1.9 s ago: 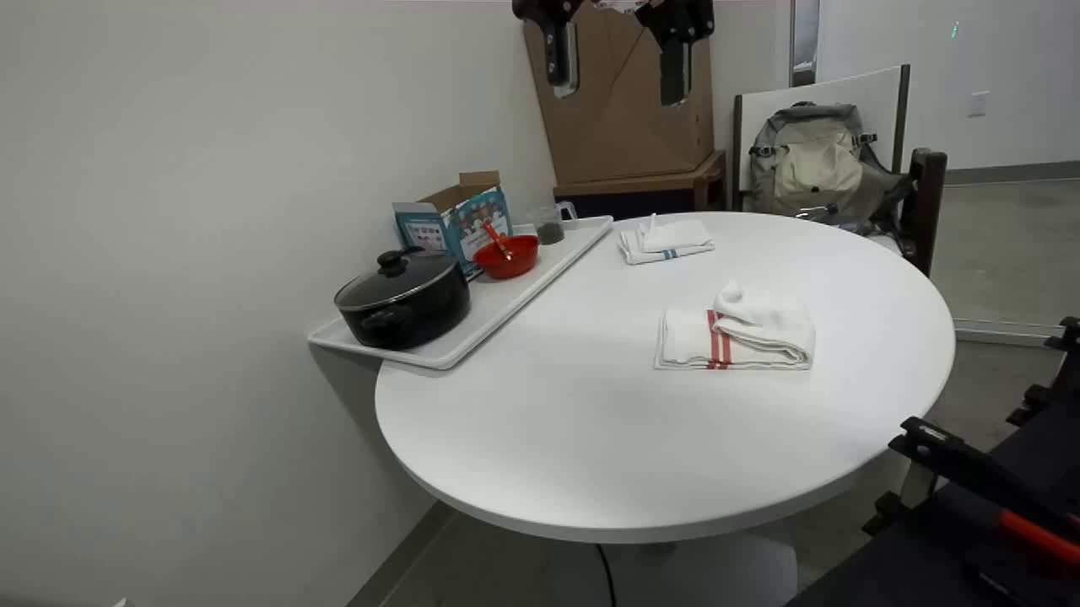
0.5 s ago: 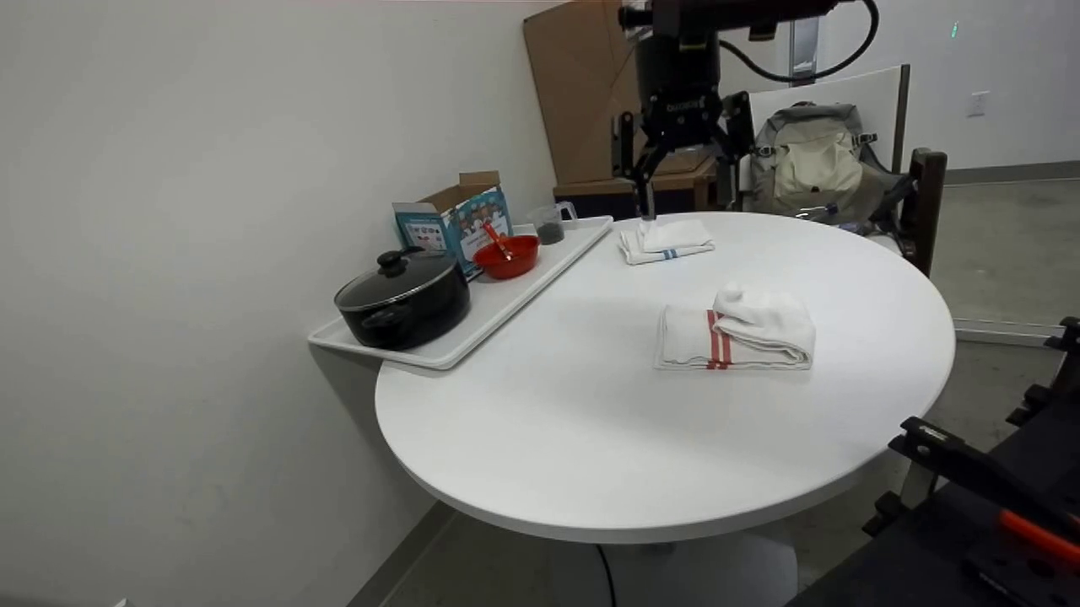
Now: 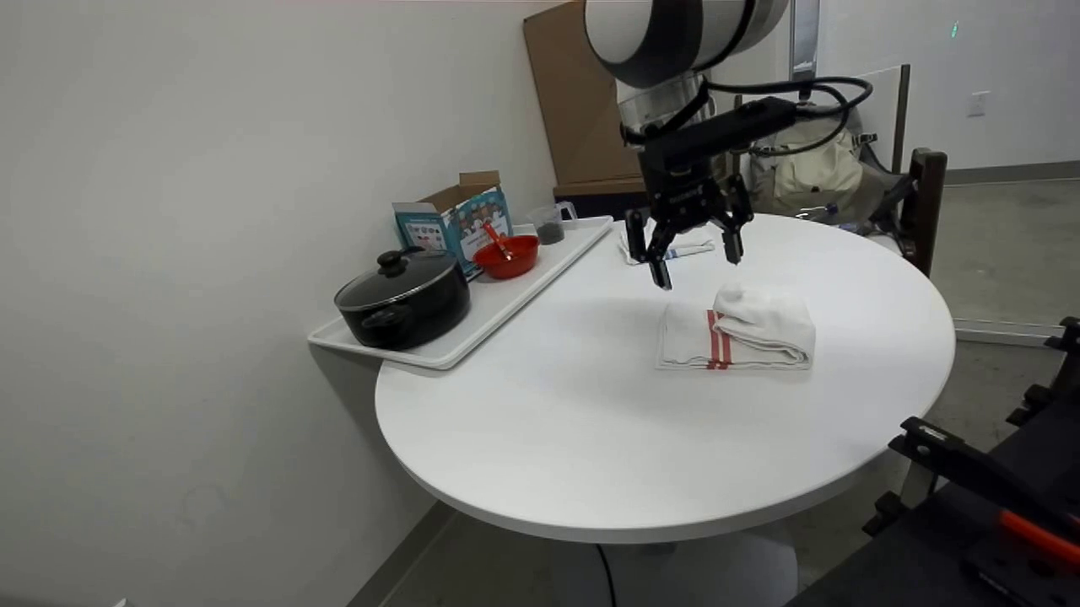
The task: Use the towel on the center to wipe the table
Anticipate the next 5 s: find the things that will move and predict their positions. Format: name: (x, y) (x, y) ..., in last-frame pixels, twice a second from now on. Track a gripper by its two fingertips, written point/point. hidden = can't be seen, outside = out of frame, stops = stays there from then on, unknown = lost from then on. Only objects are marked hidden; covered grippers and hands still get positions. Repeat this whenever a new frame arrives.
white towel with red stripes: (737, 332) (737, 332) (737, 332) (734, 335) (704, 348) (681, 346) (670, 333) (660, 320) (699, 310) (747, 337) (710, 405)
gripper: (732, 263)/(670, 289) (746, 303)/(688, 327) (728, 320)/(673, 342) (710, 345)/(681, 357) (680, 360)/(672, 363) (610, 378)/(602, 380) (580, 371)/(573, 373) (619, 337)/(612, 339) (673, 327)/(665, 327) (720, 358)/(712, 359) (676, 443)/(671, 445)

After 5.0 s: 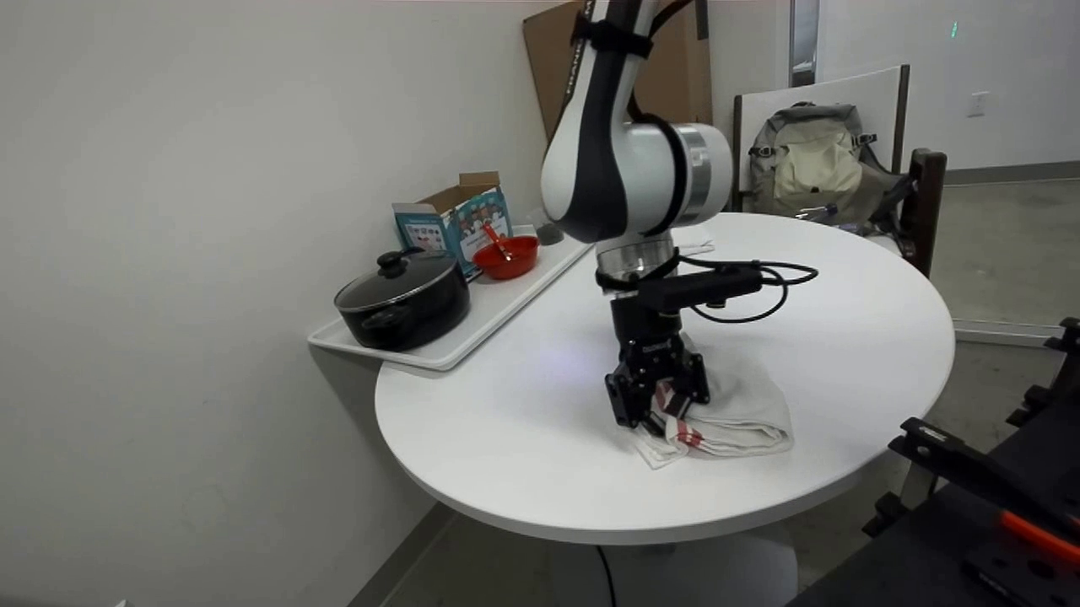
white towel with red stripes: (710, 405) (626, 391) (616, 352) (668, 319) (726, 326) (696, 382) (615, 400) (591, 368) (628, 322) (686, 307) (699, 332)
gripper: (676, 443)/(671, 445) (588, 451)/(585, 454) (597, 389)/(595, 391) (644, 351)/(641, 353) (701, 356)/(698, 357) (677, 418)/(674, 420) (568, 455)/(565, 457) (558, 400)/(555, 401) (602, 354)/(599, 355) (661, 325)/(658, 326) (691, 357)/(687, 358)

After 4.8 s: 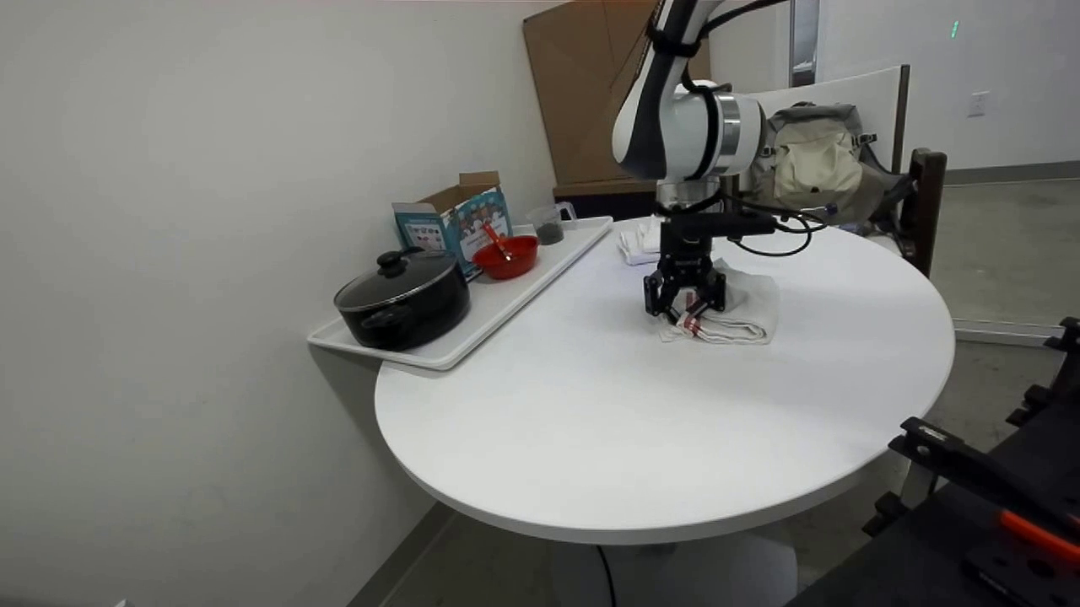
white towel with red stripes: (721, 307) (667, 368) (614, 430) (589, 365) (641, 307) (680, 301) (655, 335) (629, 369) (620, 383) (635, 367) (650, 351)
gripper: (687, 335)/(684, 335) (671, 409)/(667, 409) (585, 468)/(581, 470) (551, 397)/(548, 399) (623, 328)/(620, 329) (674, 323)/(671, 324) (686, 387)/(683, 388) (616, 457)/(612, 459) (595, 397)/(591, 398) (633, 367)/(606, 374) (666, 307)/(613, 319)

